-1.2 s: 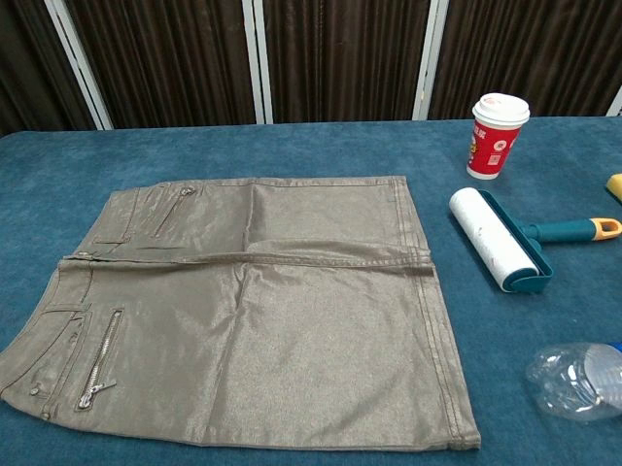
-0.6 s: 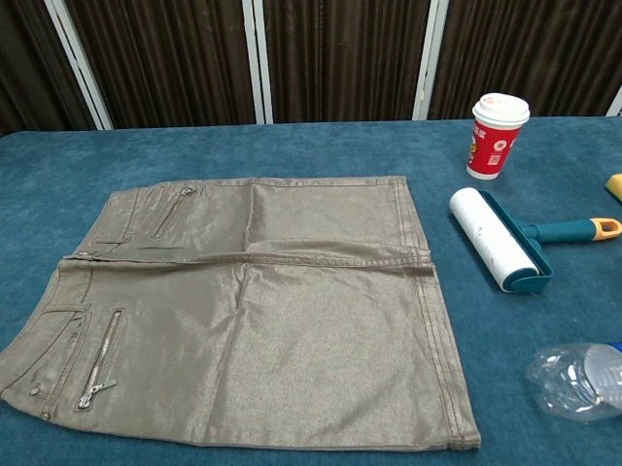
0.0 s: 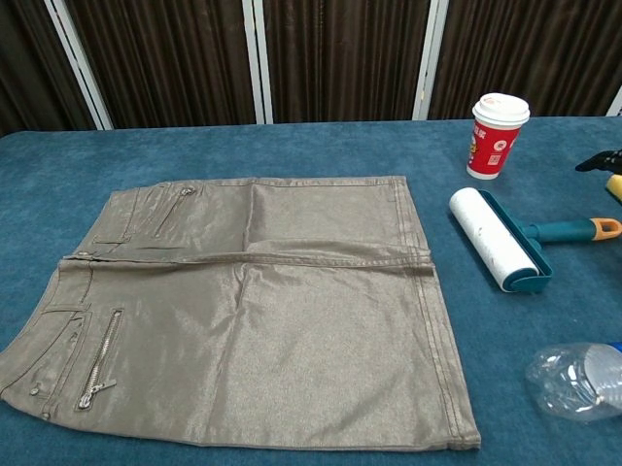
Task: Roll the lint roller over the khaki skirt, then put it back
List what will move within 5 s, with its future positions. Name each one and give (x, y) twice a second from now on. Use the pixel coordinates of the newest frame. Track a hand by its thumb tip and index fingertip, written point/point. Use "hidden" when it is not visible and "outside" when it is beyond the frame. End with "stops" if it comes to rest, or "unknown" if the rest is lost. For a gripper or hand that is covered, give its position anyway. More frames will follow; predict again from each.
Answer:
teal lint roller: (519, 239) (519, 239) (516, 237) (512, 223) (461, 230) (376, 263) (317, 301) (382, 261) (388, 263) (330, 313) (320, 313)
five-fingered robot hand: (620, 233)/(575, 169) (587, 249)/(536, 191) (561, 244)/(520, 208) (553, 222)/(526, 202) (504, 213)/(478, 197) (419, 225)/(389, 212) (357, 256)/(328, 245) (421, 225)/(392, 214) (425, 224)/(396, 214) (365, 265)/(335, 255) (355, 268)/(326, 257)

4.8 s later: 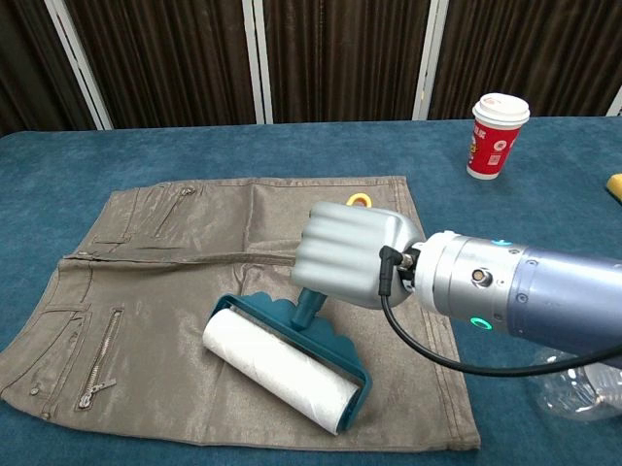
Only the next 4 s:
teal lint roller: (296, 342) (364, 276) (386, 271) (331, 328) (341, 318) (437, 252) (521, 216) (530, 228) (530, 228)
five-fingered robot hand: (330, 288)/(302, 279) (400, 237)/(371, 227) (422, 231)/(393, 221) (366, 282)/(336, 270) (374, 274)/(347, 263) (474, 217)/(446, 206) (568, 188)/(536, 175) (612, 226)/(522, 159) outside

